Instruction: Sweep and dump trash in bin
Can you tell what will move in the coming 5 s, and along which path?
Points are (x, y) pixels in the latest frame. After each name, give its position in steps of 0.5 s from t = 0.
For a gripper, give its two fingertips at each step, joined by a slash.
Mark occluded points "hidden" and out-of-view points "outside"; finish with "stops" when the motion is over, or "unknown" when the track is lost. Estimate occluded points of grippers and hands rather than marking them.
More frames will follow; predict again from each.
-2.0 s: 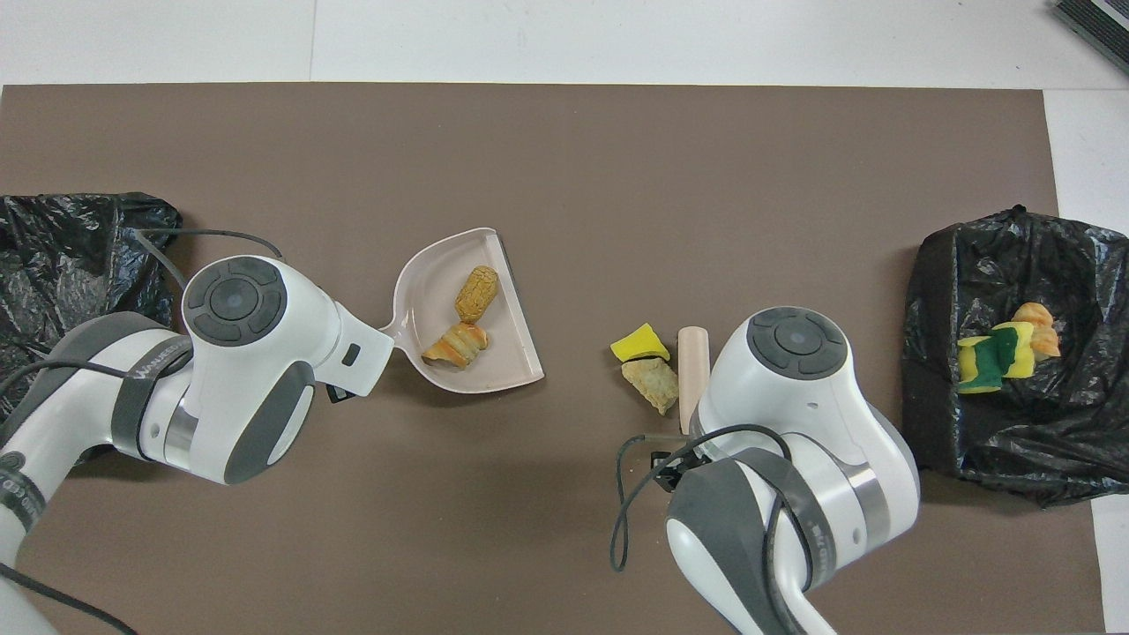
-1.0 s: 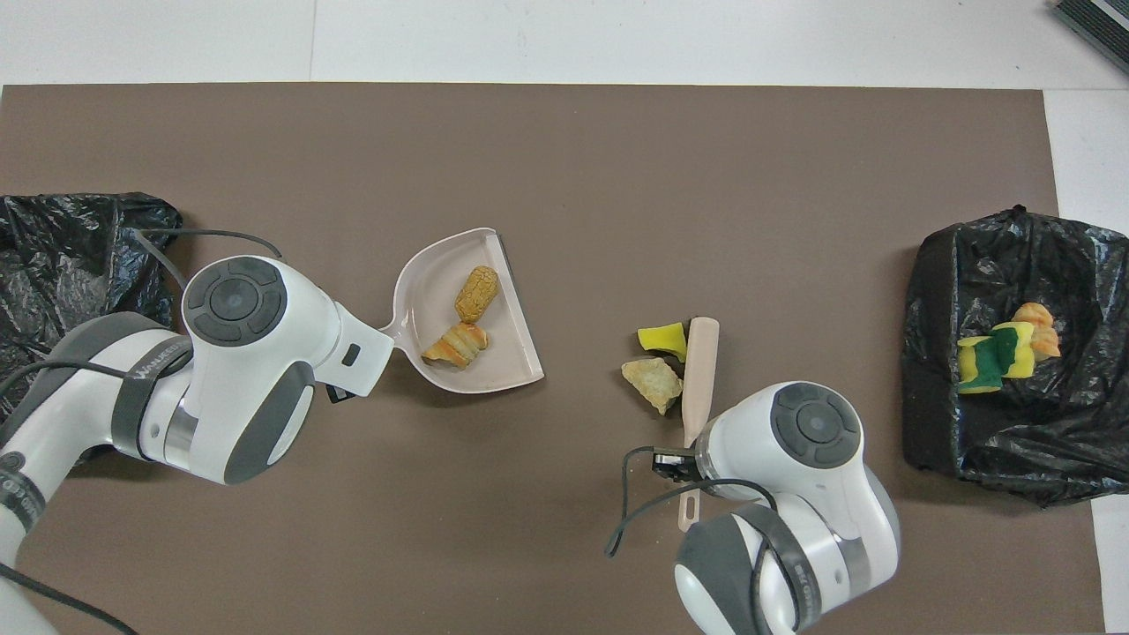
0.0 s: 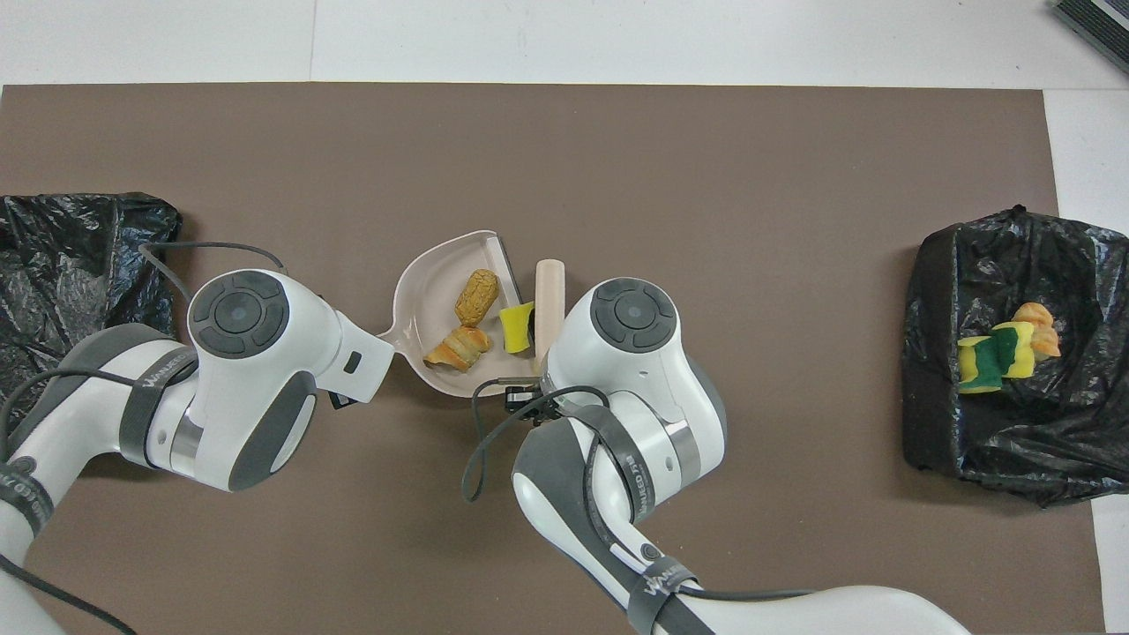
beige dustpan: (457, 319) (459, 313) (458, 307) (463, 308) (464, 312) (457, 306) (429, 279) (359, 237) (242, 212) (95, 232) (2, 276)
beige hand brush: (547, 356) (519, 345) (515, 343) (577, 359) (561, 381) (556, 386) (571, 406) (555, 456) (530, 500) (531, 521) (540, 526)
brown oval nugget: (476, 296) (466, 286) (458, 278) (463, 281) (464, 275) (451, 259) (410, 232) (326, 196) (203, 175) (106, 178) hidden
striped croissant piece: (459, 347) (462, 341) (463, 336) (466, 339) (458, 334) (445, 321) (417, 296) (349, 260) (236, 238) (141, 243) hidden
yellow-green sponge piece: (517, 326) (498, 311) (488, 300) (494, 303) (491, 299) (480, 288) (448, 260) (373, 216) (253, 185) (99, 203) (0, 236)
pale bread chunk: hidden hidden (537, 313) (545, 319) (509, 332) (485, 329) (458, 299) (394, 252) (282, 220) (129, 241) (23, 282)
robot's left gripper: (347, 366)/(340, 345) (350, 366)/(342, 346) (361, 369)/(350, 350) (362, 368)/(351, 348) (362, 367)/(353, 347) (359, 363)/(350, 342) (341, 352)/(329, 333) (279, 326)/(262, 311) (167, 308)/(145, 295) outside outside
robot's right gripper: (559, 418)/(541, 417) (500, 414)/(481, 413) (522, 420)/(501, 420) (614, 422)/(595, 422) (594, 440)/(576, 444) (561, 455)/(543, 460) (610, 468)/(590, 471) (575, 545)/(553, 547) (546, 585)/(526, 587) (548, 591)/(528, 592) (580, 565)/(507, 565)

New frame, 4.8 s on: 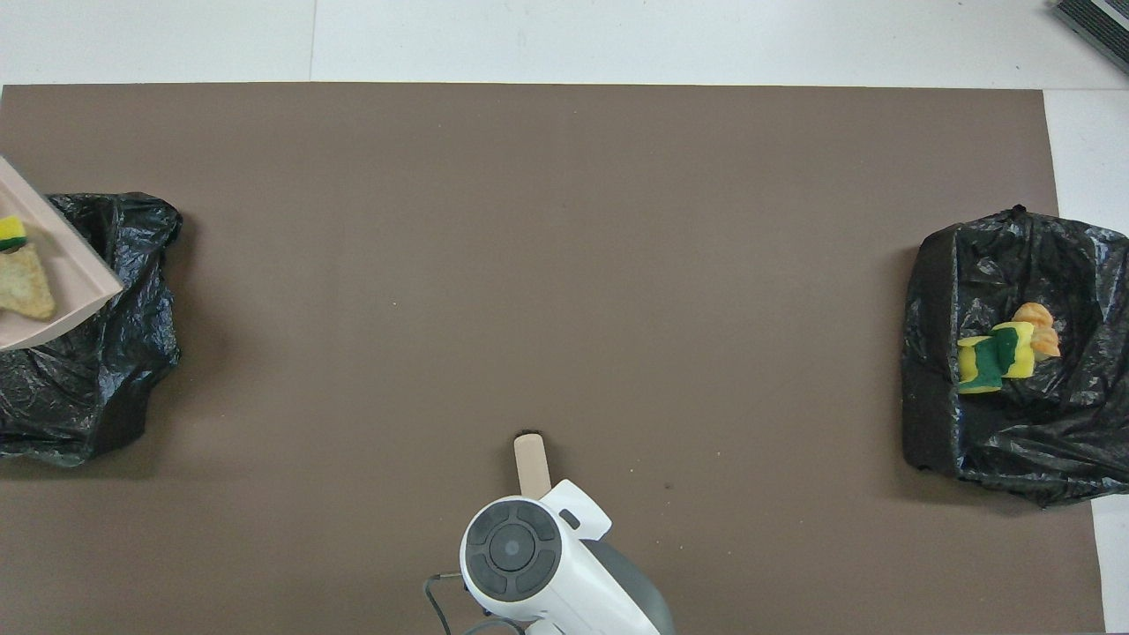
beige dustpan: (3, 265) (0, 299) (0, 314) hidden hidden (9, 229) (127, 207) (329, 201) (469, 222) (536, 234) (554, 257)
brown oval nugget: hidden hidden (0, 240) (48, 264) (49, 265) hidden hidden hidden (49, 265) stops
yellow-green sponge piece: (0, 236) hidden (5, 286) (76, 286) (78, 286) hidden (78, 286) stops
pale bread chunk: (23, 282) hidden (3, 335) (41, 321) stops
robot's left gripper: outside outside outside outside outside outside outside (290, 321)/(261, 313) (481, 329)/(455, 328) (542, 329)/(519, 329) (570, 352)/(548, 353)
robot's right gripper: (569, 580)/(512, 582) (615, 526)/(536, 522) (717, 451)/(631, 459) (848, 375)/(760, 396) (982, 328)/(900, 364) (1060, 287)/(972, 318) (1066, 290)/(968, 298) (1036, 309)/(941, 308) (1032, 317)/(938, 320) (1033, 316)/(939, 321) (1043, 311)/(948, 323)

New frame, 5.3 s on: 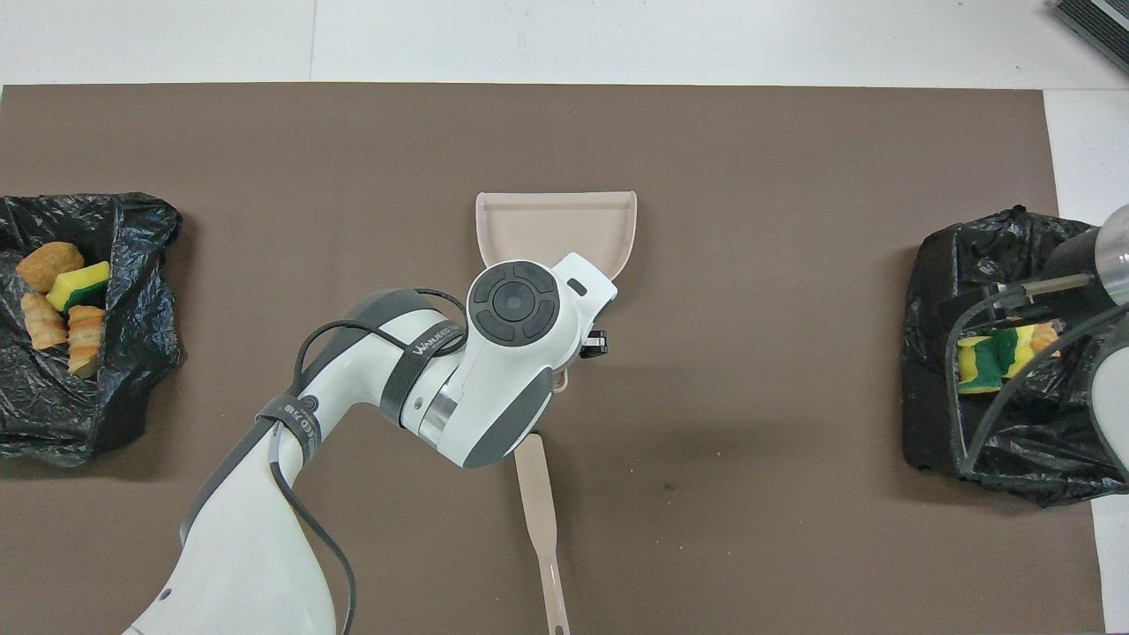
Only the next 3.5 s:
robot's left gripper: (567, 350)/(545, 351) (559, 311)/(498, 323) (461, 277)/(390, 286) (315, 302)/(234, 298) (188, 328)/(92, 324) (110, 353)/outside (103, 344)/outside (78, 326)/outside

